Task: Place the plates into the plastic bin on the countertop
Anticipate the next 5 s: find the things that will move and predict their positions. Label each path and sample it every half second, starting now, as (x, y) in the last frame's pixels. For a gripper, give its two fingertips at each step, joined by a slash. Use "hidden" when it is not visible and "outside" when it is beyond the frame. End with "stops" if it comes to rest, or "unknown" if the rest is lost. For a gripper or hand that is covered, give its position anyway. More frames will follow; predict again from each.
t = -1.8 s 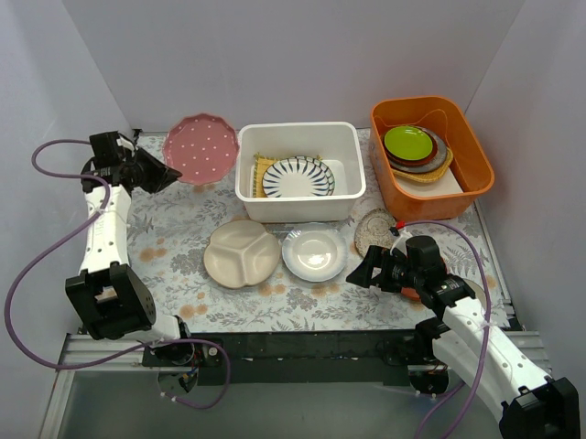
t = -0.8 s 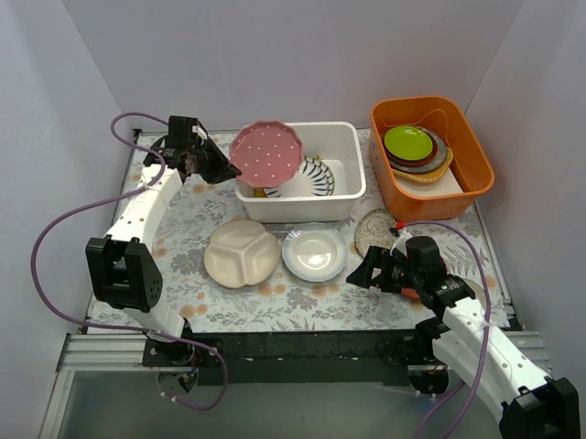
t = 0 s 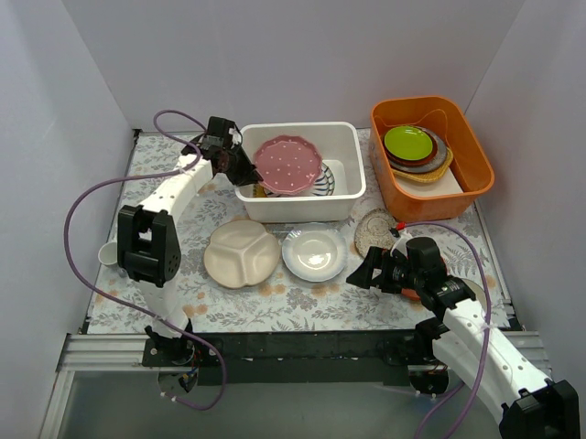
pink polka-dot plate: (287, 165) (302, 175) stops
robot's left gripper: (260, 180)/(262, 179) (274, 188)/(276, 187) (274, 185)/(276, 184) (272, 186)/(276, 183) (269, 183)/(288, 173) (265, 156)/(287, 143) (276, 168)/(299, 156) (302, 216)/(327, 210) (321, 230)/(347, 226) (307, 228)/(334, 225) (300, 231)/(327, 228)
robot's right gripper: (348, 278)/(369, 282) (348, 281)/(369, 284) (348, 281)/(369, 284) (348, 281)/(369, 285) (348, 282)/(369, 285) (349, 282)/(370, 285) (350, 268)/(372, 270) (353, 257)/(375, 258) (353, 259)/(375, 261) (344, 268)/(365, 272) (338, 268)/(355, 274)

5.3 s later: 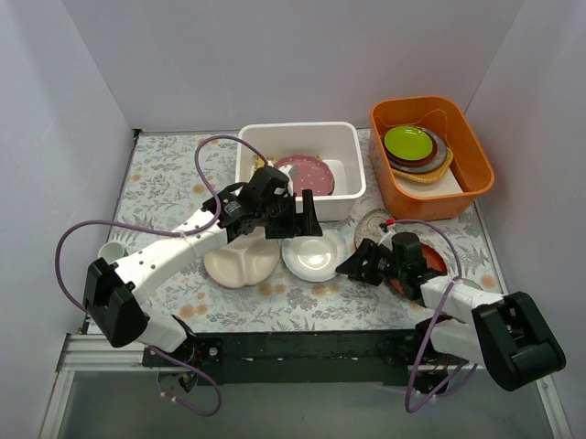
white deep plate: (314, 252) (314, 252) (312, 253) (314, 254) (320, 262) (324, 256) (327, 253) (322, 247) (318, 244) (317, 243) (313, 247)
robot's left gripper: (295, 236)/(322, 233) (289, 243)/(315, 240) (284, 251)/(310, 248) (277, 256)/(304, 253) (277, 261)/(303, 257) (277, 261)/(303, 257) (277, 262)/(303, 258) (277, 264)/(302, 259) (283, 262)/(305, 257) (295, 251)/(299, 250) (291, 256)/(295, 255)
robot's right gripper: (337, 268)/(349, 273) (332, 263)/(339, 267) (332, 261)/(334, 262) (335, 261)/(336, 261) (344, 266)/(344, 266) (348, 264)/(348, 265) (350, 257)/(351, 257) (348, 250)/(348, 250) (342, 247)/(342, 247) (343, 250)/(343, 251) (338, 249)/(346, 256)

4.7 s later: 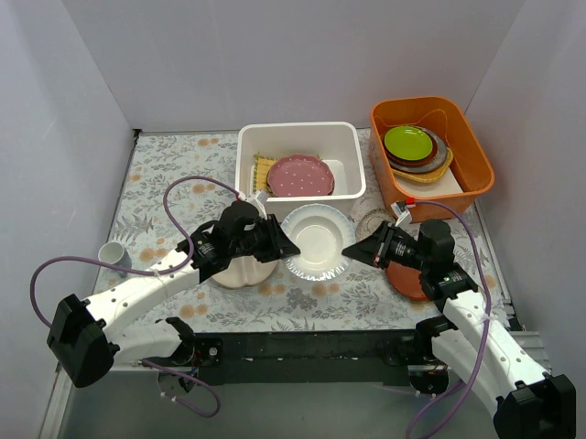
white deep plate: (317, 242) (311, 250) (310, 224) (308, 191) (312, 174) (308, 163) (307, 163) (305, 169) (303, 175) stops
robot's left gripper: (295, 252)/(299, 251) (290, 256)/(294, 255) (288, 232)/(292, 231) (288, 194)/(292, 192) (293, 183)/(296, 181) (289, 173)/(292, 171) (290, 174)/(293, 172) (287, 181)/(290, 179) (284, 189)/(290, 185) (275, 188)/(292, 178) (257, 175)/(284, 163)
robot's right gripper: (342, 250)/(343, 251) (339, 249)/(348, 256) (342, 251)/(353, 258) (343, 254)/(354, 260) (343, 255)/(355, 261) (343, 256)/(355, 261) (343, 258)/(355, 263) stops

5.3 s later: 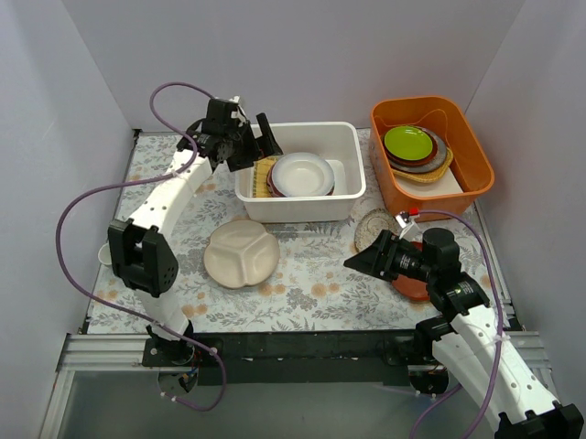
robot's left gripper: (254, 164)/(282, 153) (277, 171)/(306, 164) (301, 217)/(328, 213) (324, 240)/(350, 238) (350, 276)/(376, 275) (366, 276)/(390, 274) (340, 276)/(368, 274) (284, 270)/(312, 263) (233, 264)/(260, 247) (203, 276)/(227, 253) (208, 280)/(225, 263)
robot's right gripper: (345, 261)/(357, 267) (345, 262)/(357, 267) (351, 254)/(365, 258) (370, 243)/(385, 247) (399, 237)/(416, 243) (401, 239)/(419, 245) (377, 245)/(394, 250) (362, 250)/(377, 254) (354, 255)/(367, 260) (348, 258)/(361, 263) (346, 261)/(358, 266)

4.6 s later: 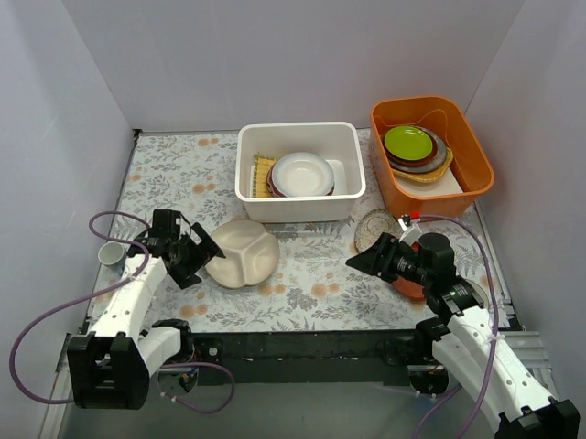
beige divided plate: (242, 253) (242, 253) (242, 254) (244, 254) (247, 253) (247, 252) (244, 243) (241, 233) (239, 222) (245, 201) (251, 179)
robot's left gripper: (201, 279)/(224, 256) (210, 277)/(224, 263) (215, 279)/(224, 269) (221, 281)/(226, 276) (225, 280)/(229, 275) (222, 277)/(225, 273) (214, 290)/(217, 287) (210, 268)/(214, 265) (211, 248)/(215, 244) (216, 230)/(219, 226) (224, 202)/(227, 198)

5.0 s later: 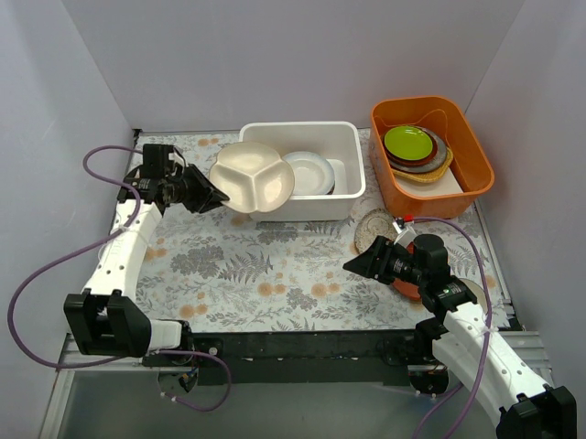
beige divided plate: (252, 177) (283, 162) (290, 162) (294, 163) (297, 164) stops
robot's left gripper: (226, 201)/(229, 197) (256, 179)/(259, 176) (263, 177)/(267, 174) (271, 179)/(274, 176) (273, 179)/(276, 176) (269, 177)/(276, 171) (262, 176)/(277, 163) (260, 164)/(270, 155) (274, 161)/(275, 160) (275, 174)/(276, 173) (276, 174)/(277, 174)

